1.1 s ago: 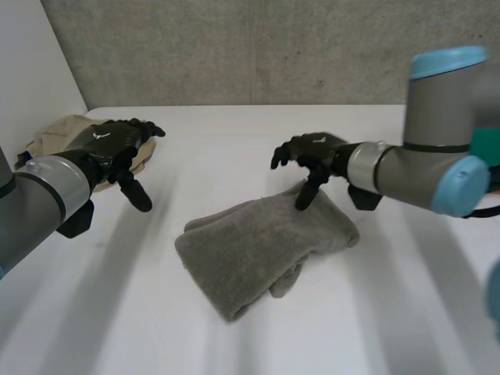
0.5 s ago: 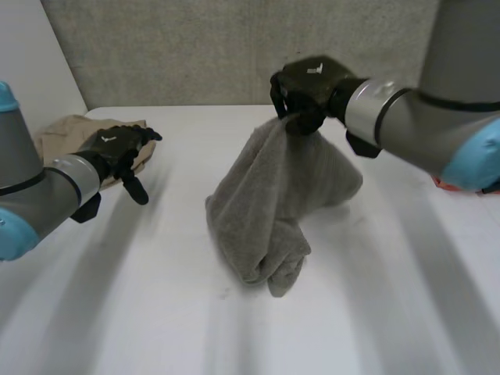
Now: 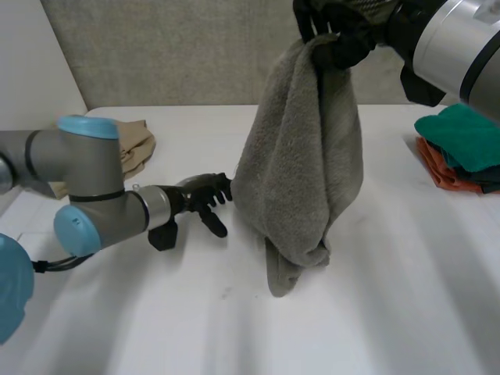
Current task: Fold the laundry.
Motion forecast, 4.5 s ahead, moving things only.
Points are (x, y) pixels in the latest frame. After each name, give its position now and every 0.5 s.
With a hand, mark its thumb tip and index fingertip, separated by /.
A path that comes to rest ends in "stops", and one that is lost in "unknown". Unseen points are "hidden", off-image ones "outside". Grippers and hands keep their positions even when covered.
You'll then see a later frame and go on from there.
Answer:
gray towel: (299, 163) (315, 130) (326, 166) (290, 113) (302, 65) (295, 108) (288, 150) (277, 203) (267, 139) (265, 96)
left robot hand: (223, 234)/(234, 196) (205, 81)/(214, 69) (200, 143)/(208, 113) (215, 171)/(222, 153) (142, 30)/(148, 19) (138, 81)/(143, 69) (134, 132)/(139, 118) (119, 211)/(127, 195) outside (120, 127)/(125, 114)
right robot hand: (316, 57)/(308, 41) outside (385, 68)/(380, 52) outside outside outside outside (417, 237)/(390, 222) (457, 126)/(438, 113) (431, 91)/(422, 75)

